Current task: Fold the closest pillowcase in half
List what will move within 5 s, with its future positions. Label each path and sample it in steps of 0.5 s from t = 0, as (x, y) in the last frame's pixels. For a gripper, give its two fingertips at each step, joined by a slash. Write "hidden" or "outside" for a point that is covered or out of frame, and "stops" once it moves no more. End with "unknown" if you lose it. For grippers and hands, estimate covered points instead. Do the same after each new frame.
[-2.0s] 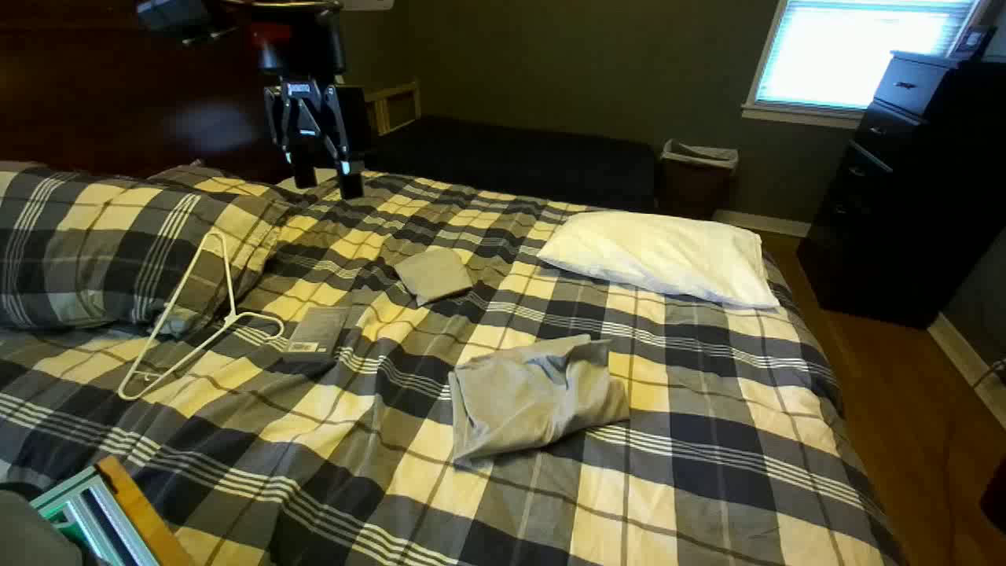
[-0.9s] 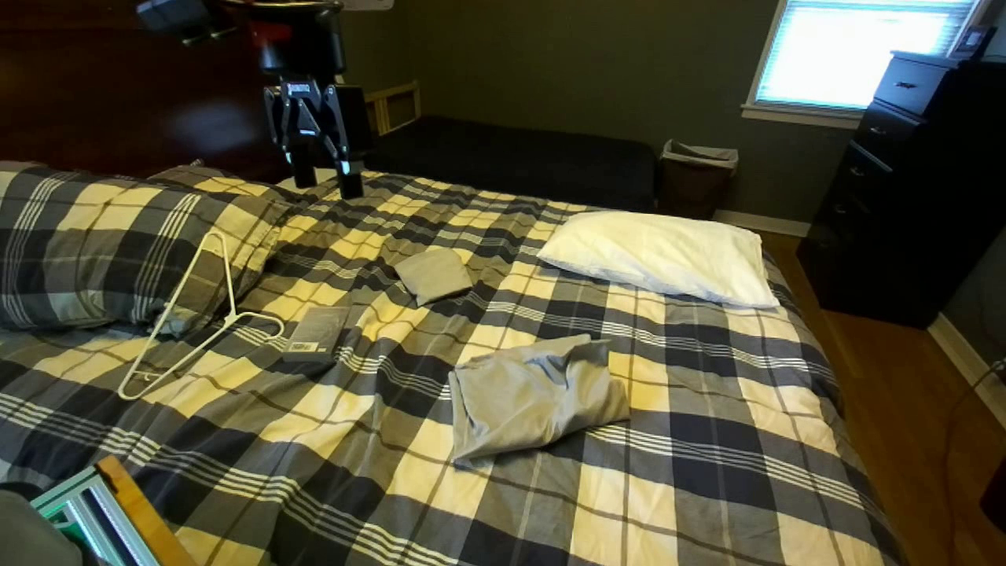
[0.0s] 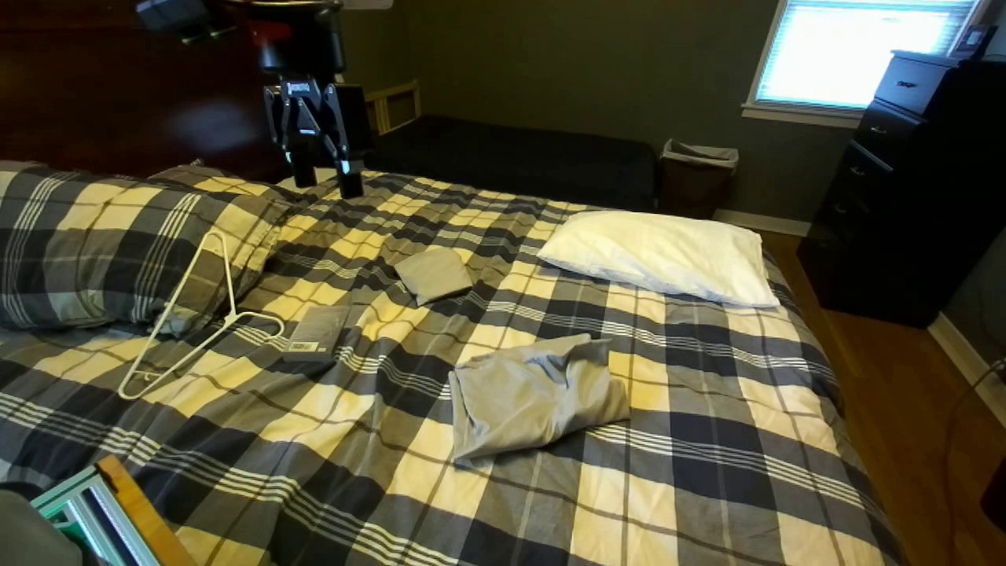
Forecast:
gripper: (355, 199)/(312, 189) (355, 199)/(312, 189) (355, 199)/(312, 189) (355, 199)/(312, 189) (350, 210)/(307, 201) (374, 281)/(324, 279) (413, 304)/(359, 302) (448, 313)/(393, 318) (475, 358)/(424, 362) (476, 356)/(429, 358) (485, 390)/(441, 394)

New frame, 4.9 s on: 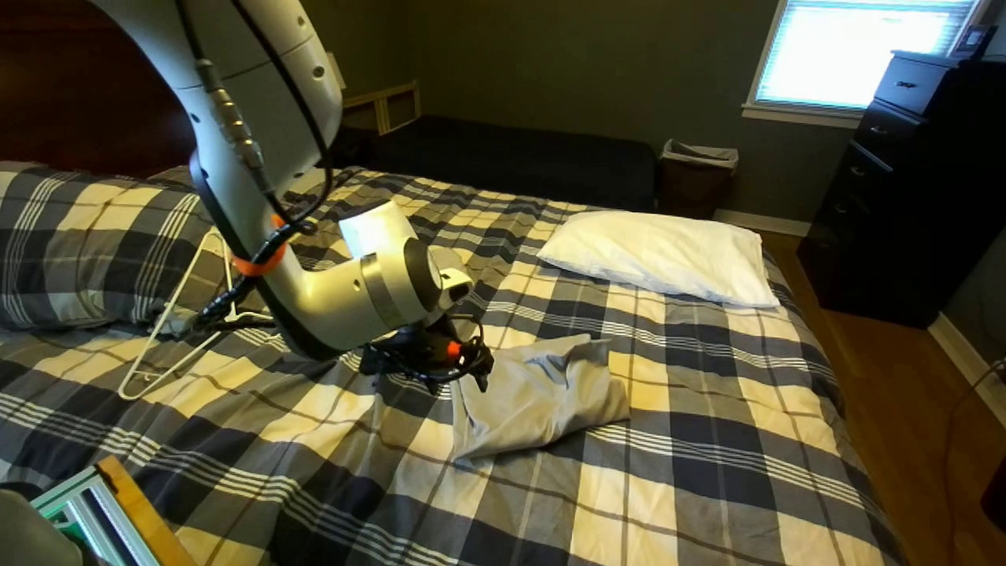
large grey pillowcase: (533, 396) (533, 396) (533, 396) (533, 396) (523, 396) (486, 396) (457, 404) (467, 406) (475, 398) (482, 394) (489, 392)
gripper: (482, 386)/(437, 390) (483, 395)/(443, 403) (487, 408)/(451, 419) (488, 404)/(465, 416) (477, 403)/(473, 404) (431, 391)/(430, 391) (379, 408)/(377, 409) (430, 422)/(429, 422) (444, 391)/(442, 391) (489, 365)/(488, 366) (483, 351)/(482, 352)

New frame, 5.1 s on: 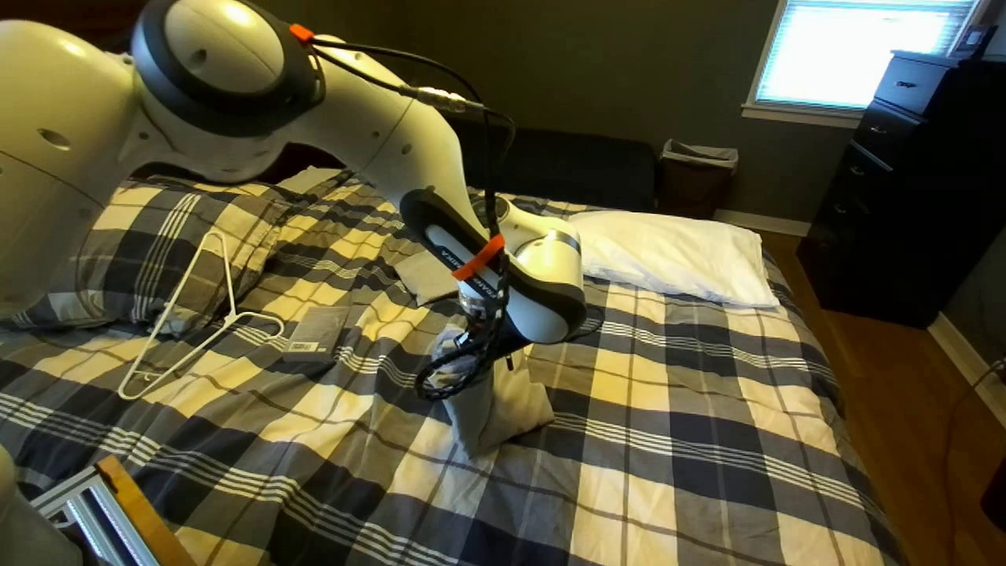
gripper: (489, 358)/(488, 359) (528, 357)/(527, 358) (544, 367)/(528, 374) (547, 335)/(510, 346) (523, 320)/(482, 331) (513, 344)/(474, 356) (518, 363)/(478, 374) (503, 365)/(465, 377) (509, 368)/(471, 382) (516, 388)/(492, 397) (529, 378)/(528, 379)

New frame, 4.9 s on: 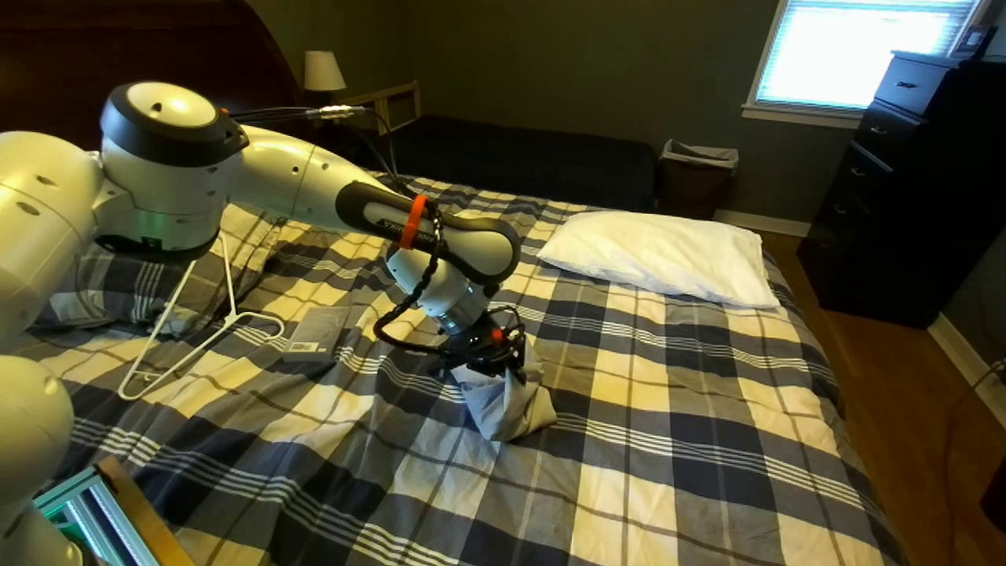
gripper: (524, 380)/(517, 383) (556, 392)/(544, 391) (561, 426)/(525, 417) (577, 447)/(537, 433) (580, 367)/(539, 364) (524, 336)/(484, 340) (508, 371)/(468, 375) (507, 393)/(468, 397) (526, 354)/(487, 362) (530, 365)/(487, 373) (538, 405)/(493, 413)

